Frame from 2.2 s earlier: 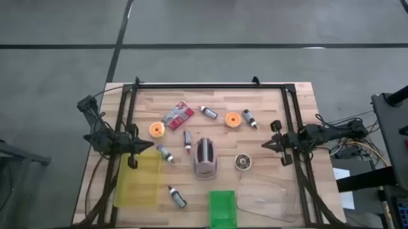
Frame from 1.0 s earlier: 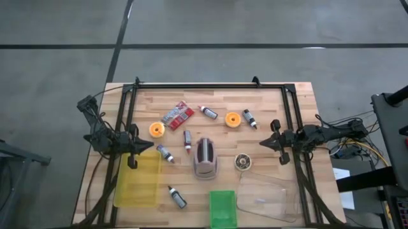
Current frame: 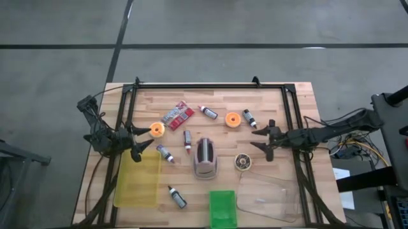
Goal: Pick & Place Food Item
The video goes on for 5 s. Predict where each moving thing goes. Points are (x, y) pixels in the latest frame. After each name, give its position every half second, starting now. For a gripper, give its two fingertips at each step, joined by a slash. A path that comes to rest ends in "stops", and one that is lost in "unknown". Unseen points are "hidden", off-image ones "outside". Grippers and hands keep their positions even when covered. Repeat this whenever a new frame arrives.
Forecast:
robot's left gripper: (151, 129)/(154, 139) (151, 128)/(153, 139) (149, 126)/(151, 137) (159, 130)/(160, 141) (169, 126)/(171, 138) (175, 126)/(178, 138) stops
robot's right gripper: (250, 142)/(251, 133) (245, 137)/(249, 128) (241, 130)/(245, 121) (243, 125)/(248, 117) (248, 126)/(253, 118) (250, 122)/(255, 115) (248, 124)/(253, 117) (245, 125)/(250, 118) (246, 122)/(249, 118) (249, 121)/(251, 117) (239, 121)/(241, 117)

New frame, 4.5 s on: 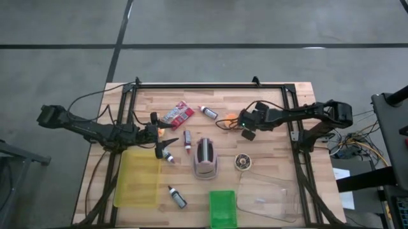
dark food coloring bottle with white label: hidden hidden (229, 126) (212, 136) (204, 142) (211, 139) (231, 135) (235, 139) (233, 139) (232, 141) (229, 142)
robot's left gripper: (177, 126)/(179, 139) (177, 127)/(179, 140) (177, 128)/(178, 141) (177, 131)/(176, 145) (181, 130)/(179, 145) (197, 132)/(197, 146) (207, 134)/(207, 148) (219, 136)/(218, 151) (223, 134)/(223, 148) stops
robot's right gripper: (249, 121)/(251, 117) (239, 121)/(241, 117) (228, 132)/(229, 127) (212, 141)/(213, 135) (203, 146)/(203, 140) (215, 142)/(214, 136) (240, 143)/(239, 137) (240, 142)/(239, 136) (237, 144)/(236, 138) (236, 147)/(236, 141) (233, 147)/(232, 142)

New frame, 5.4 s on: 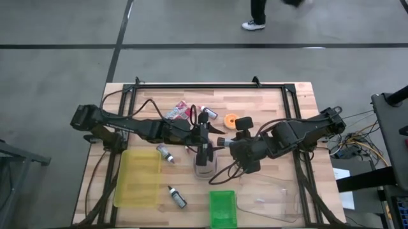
dark food coloring bottle with white label: (229, 142) (228, 142) (227, 142) (219, 136) (193, 133) (178, 145) (192, 149) (201, 146) (208, 145) stops
robot's left gripper: (225, 134)/(225, 147) (225, 138)/(224, 146) (224, 138)/(224, 146) (215, 128)/(215, 136) (184, 132)/(184, 140) (169, 141)/(169, 150) (196, 143)/(195, 152) (200, 141)/(200, 149) stops
robot's right gripper: (233, 148)/(232, 142) (232, 148)/(231, 142) (230, 149)/(229, 137) (233, 145)/(233, 134) (229, 156)/(228, 143) (224, 168)/(223, 154) (229, 157)/(227, 144) (222, 153)/(221, 139) (219, 154)/(217, 141) (213, 154)/(211, 142) (213, 152)/(212, 145)

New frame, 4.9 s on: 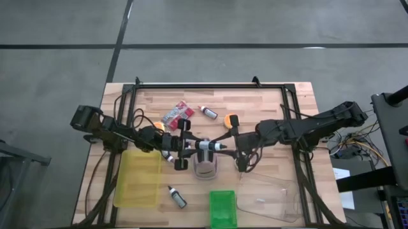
dark food coloring bottle with white label: (210, 146) (211, 146) (211, 146) (211, 145) (214, 145) (227, 151) (240, 156) hidden hidden hidden hidden
robot's left gripper: (203, 141)/(203, 149) (204, 141)/(203, 148) (204, 140)/(203, 148) (204, 141)/(203, 149) (197, 133)/(195, 152) (186, 127)/(186, 144) (185, 134)/(183, 151) (185, 136)/(183, 152) (185, 137)/(183, 153) (182, 136)/(180, 152) (178, 135)/(176, 151)
robot's right gripper: (213, 153)/(212, 144) (213, 150)/(212, 143) (214, 151)/(213, 144) (214, 150)/(213, 143) (214, 147)/(214, 140) (225, 145)/(225, 138) (243, 155)/(243, 148) (249, 176)/(249, 170) (252, 188)/(252, 182) (248, 194)/(248, 187) (247, 194)/(246, 189)

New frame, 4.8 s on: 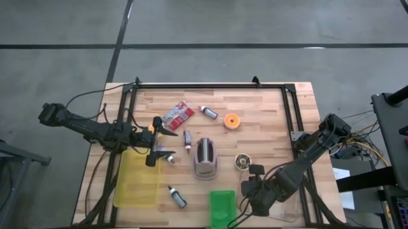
robot's left gripper: (178, 136)/(176, 152) (177, 134)/(175, 151) (177, 134)/(175, 151) (177, 134)/(175, 151) (177, 134)/(175, 150) (177, 134)/(175, 150) (177, 136)/(175, 152) (177, 134)/(177, 149) (181, 133)/(184, 147) (182, 137)/(184, 151) (176, 123)/(181, 135)
robot's right gripper: (247, 195)/(246, 189) (246, 195)/(245, 189) (246, 198)/(246, 192) (246, 199)/(246, 193) (246, 201)/(246, 189) (244, 200)/(244, 189) (237, 188)/(237, 176) (235, 182)/(236, 170) (233, 170)/(236, 159) (241, 164)/(245, 152) (241, 159)/(247, 148)

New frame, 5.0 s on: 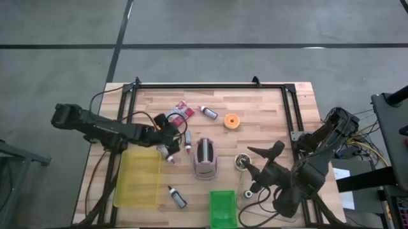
red and silver packet: (178, 116) (178, 116) (178, 116) (178, 116) (177, 115) (177, 114) (175, 111) (171, 111) (168, 113) (165, 116) (161, 123)
robot's left gripper: (176, 123)/(181, 135) (173, 116)/(179, 126) (177, 116)/(183, 126) (173, 117)/(179, 127) (174, 117)/(180, 126) (176, 119)/(176, 119) (176, 114)/(176, 114) (172, 111)/(172, 111) (170, 112)/(170, 112) (164, 121)/(164, 121) (159, 129)/(159, 129)

